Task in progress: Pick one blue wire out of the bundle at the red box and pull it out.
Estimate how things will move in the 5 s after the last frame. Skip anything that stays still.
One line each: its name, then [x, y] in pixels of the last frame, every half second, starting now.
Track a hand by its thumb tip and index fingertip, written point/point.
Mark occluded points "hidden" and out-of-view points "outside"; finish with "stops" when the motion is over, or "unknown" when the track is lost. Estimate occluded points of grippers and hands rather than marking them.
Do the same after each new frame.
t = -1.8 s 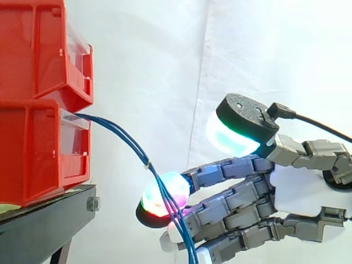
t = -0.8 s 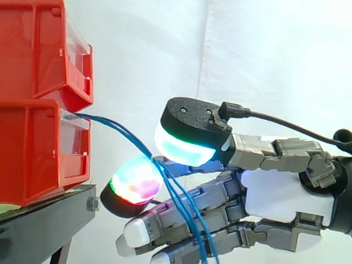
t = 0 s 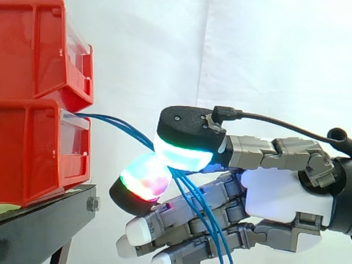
blue wire: [169, 164] [173, 162] [197, 148] [205, 146] [208, 144] [209, 141] [216, 134] [219, 129] [219, 129] [218, 130] [214, 129]
blue wire: [167, 166] [170, 164] [193, 148] [202, 143] [205, 142] [208, 140] [215, 134] [218, 128] [218, 128] [215, 127] [209, 125]
blue wire: [171, 163] [176, 161] [201, 149] [207, 146] [210, 144] [212, 141] [220, 134] [222, 128] [222, 128] [222, 129] [219, 128]
five-fingered robot hand: [174, 160]/[151, 170] [177, 156]/[154, 166] [216, 160]/[182, 158] [215, 131]/[190, 156] [213, 119]/[192, 153] [212, 114]/[196, 150] [210, 113]/[199, 142] [211, 107]/[200, 136] [209, 108]/[200, 136] [207, 106]/[198, 136] [207, 96]/[196, 136]

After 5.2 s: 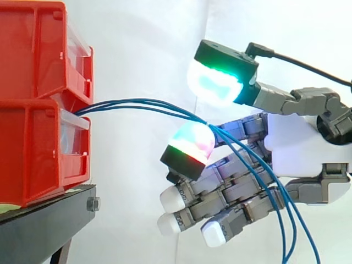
blue wire: [212, 129] [213, 130] [213, 130] [215, 129] [212, 126] [214, 125] [218, 125] [217, 123] [216, 122] [214, 120] [214, 116]
blue wire: [207, 124] [206, 125] [206, 125] [210, 124] [206, 121] [209, 121] [218, 124] [219, 124] [218, 123] [217, 122] [213, 116]
blue wire: [217, 128] [216, 129] [216, 129] [219, 128] [219, 126] [219, 125] [223, 124] [223, 123] [222, 120] [221, 118] [225, 118]
five-fingered robot hand: [207, 92]/[195, 136] [207, 91]/[193, 136] [206, 90]/[191, 136] [206, 103]/[193, 134] [217, 130]/[193, 131] [205, 99]/[193, 130] [205, 104]/[193, 129] [207, 108]/[194, 127] [209, 107]/[194, 124] [210, 107]/[195, 122] [203, 82]/[195, 122]

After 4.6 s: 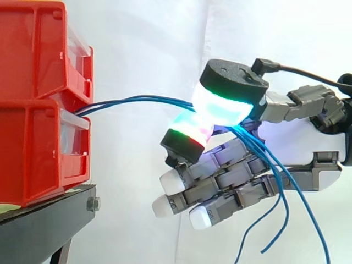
blue wire: [216, 119] [213, 115] [211, 114] [209, 115] [207, 118] [203, 119] [201, 116] [206, 112] [209, 117] [208, 118] [212, 120]
blue wire: [219, 120] [213, 117] [213, 127] [217, 120] [213, 121] [201, 125] [187, 127] [170, 139] [159, 152] [157, 153] [151, 154]
blue wire: [222, 119] [224, 118] [218, 118] [218, 118] [221, 124] [209, 120] [211, 118] [215, 115] [215, 117] [215, 122] [216, 120]
five-fingered robot hand: [215, 113]/[195, 122] [205, 88]/[194, 122] [213, 115]/[193, 123] [215, 119]/[189, 120] [200, 87]/[187, 125] [205, 109]/[185, 126] [211, 130]/[185, 121] [211, 120]/[186, 118] [205, 93]/[188, 123] [208, 116]/[189, 127] [200, 84]/[188, 127]

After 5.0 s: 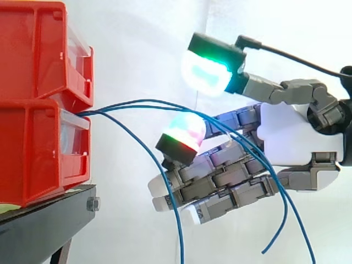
blue wire: [212, 120] [206, 118] [212, 121] [212, 120] [209, 119] [207, 118] [209, 120] [210, 122] [201, 125] [197, 126] [200, 124]
blue wire: [151, 154] [154, 155] [151, 156] [150, 157] [150, 157] [149, 157] [149, 158] [147, 159] [143, 161] stops
blue wire: [216, 120] [214, 123] [215, 120] [217, 120] [213, 120] [213, 122] [212, 121] [212, 122] [205, 127] [203, 129] [208, 126]
five-fingered robot hand: [200, 84]/[188, 127] [203, 101]/[189, 127] [207, 82]/[187, 127] [213, 110]/[188, 126] [203, 96]/[187, 126] [199, 104]/[188, 127] [199, 103]/[187, 128] [203, 103]/[185, 128] [201, 111]/[178, 130] [198, 113]/[176, 130] [197, 109]/[179, 129]

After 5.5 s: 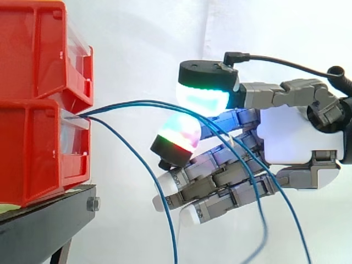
blue wire: [203, 122] [200, 122] [198, 123] [195, 124] [199, 124] [203, 123] [210, 123] [212, 123] [209, 123] [220, 119] [240, 113]
blue wire: [212, 123] [207, 125] [202, 127] [197, 128] [182, 136] [167, 143] [160, 148] [161, 149] [161, 148] [156, 153] [149, 161]
five-fingered robot hand: [196, 106]/[183, 128] [199, 109]/[182, 129] [201, 112]/[181, 129] [203, 116]/[180, 130] [202, 113]/[181, 130] [201, 110]/[182, 129] [202, 99]/[185, 130] [206, 102]/[190, 130] [208, 112]/[192, 130] [219, 107]/[206, 129] [238, 97]/[228, 126]

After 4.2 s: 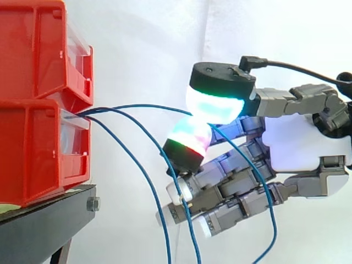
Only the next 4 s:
blue wire: [208, 123] [228, 117] [242, 113] [246, 117] [232, 124] [218, 123] [218, 119] stops
blue wire: [139, 164] [141, 165] [142, 166] [142, 166] [147, 165] [152, 164] stops
blue wire: [161, 148] [153, 156] [149, 161] [149, 161] [150, 162] [153, 162] stops
five-fingered robot hand: [208, 113]/[193, 130] [227, 103]/[215, 128] [237, 99]/[229, 126] [240, 105]/[232, 129] [259, 118]/[252, 141] [283, 124]/[275, 146] [287, 122]/[279, 144] stops

